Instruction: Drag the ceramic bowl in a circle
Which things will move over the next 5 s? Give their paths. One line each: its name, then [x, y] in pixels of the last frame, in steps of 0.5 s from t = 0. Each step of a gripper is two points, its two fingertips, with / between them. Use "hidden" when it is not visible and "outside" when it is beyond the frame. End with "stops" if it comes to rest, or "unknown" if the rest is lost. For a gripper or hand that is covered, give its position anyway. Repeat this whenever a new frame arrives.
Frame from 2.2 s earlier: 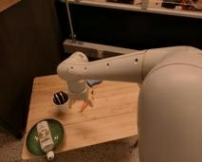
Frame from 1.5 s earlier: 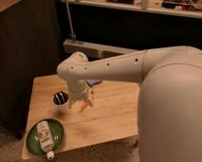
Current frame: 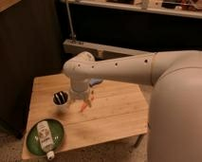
green ceramic bowl: [45, 137] [45, 137] [45, 137] [45, 137] [45, 137] [45, 137] [45, 137] [46, 137] [53, 130] [63, 127] [75, 121]
white-capped plastic bottle: [46, 139] [46, 139] [46, 139] [46, 139] [46, 139] [46, 139] [46, 139] [46, 138] [53, 131] [60, 128] [71, 122]
robot's right gripper: [69, 106]/[89, 104] [68, 106]/[88, 105] [63, 108]/[81, 107] [59, 115]/[77, 111] [56, 119]/[74, 114] [53, 126]/[71, 119] [54, 129]/[70, 122] [59, 127]/[64, 125] [67, 120]/[68, 120] [77, 118]/[79, 118] [92, 115]/[93, 115]

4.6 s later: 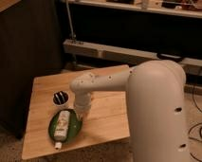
green ceramic bowl: [65, 126] [77, 120] [84, 113] [92, 110] [91, 120] [74, 129] [71, 122] [80, 110] [96, 108] [95, 123] [80, 123]
white-capped plastic bottle: [62, 128] [73, 121] [79, 113] [87, 109] [86, 119] [69, 129] [66, 121] [76, 108] [92, 106] [91, 122] [76, 122]
white cup with black contents: [61, 101] [61, 101] [61, 101] [61, 101] [61, 101] [61, 101] [60, 99] [60, 95] [60, 93] stops
orange carrot: [87, 101] [87, 101] [89, 98] [94, 96] [95, 95] hidden [95, 94] hidden [100, 93] stops
robot's right gripper: [81, 118]/[82, 117] [94, 114]/[96, 114] [98, 106]/[99, 106] [105, 105]/[107, 105] [107, 115]/[108, 115] [89, 124]/[90, 123] [83, 116]/[85, 116] [93, 101]/[95, 101] [112, 105]/[113, 105] [112, 118]/[114, 118] [93, 121]/[95, 121]

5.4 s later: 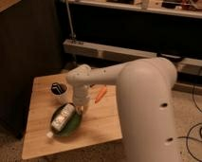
green ceramic bowl: [66, 120] [71, 107] [86, 107] [86, 116] [81, 128] [69, 126] [58, 112] [70, 112] [81, 113] [93, 113] [77, 131]
white-capped plastic bottle: [62, 119] [67, 106] [83, 105] [82, 115] [77, 127] [65, 125] [55, 111] [66, 110] [78, 110] [90, 109] [73, 130]
white cup with black contents: [60, 93] [59, 90] [59, 89] [59, 89] [59, 89] [59, 89] [59, 89] [59, 88] [60, 86] stops
robot's right gripper: [81, 112]/[82, 112] [84, 101]/[85, 101] [101, 103]/[102, 103] [113, 113]/[114, 113] [103, 125]/[104, 124] [83, 120]/[84, 120] [73, 105]/[74, 105] [78, 99]/[79, 99] [97, 103]/[98, 103] [107, 111]/[108, 111] [92, 125]/[93, 124]

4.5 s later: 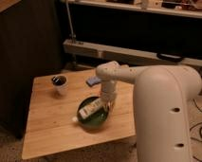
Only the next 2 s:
green ceramic bowl: [93, 113] [77, 131] [62, 136] [56, 129] [61, 117]
white-capped plastic bottle: [90, 109] [73, 130] [57, 135] [52, 128] [57, 116]
robot's right gripper: [107, 111]/[108, 111] [92, 125]/[93, 124] [70, 129]/[71, 128] [71, 120]/[72, 120] [79, 104]/[80, 104]

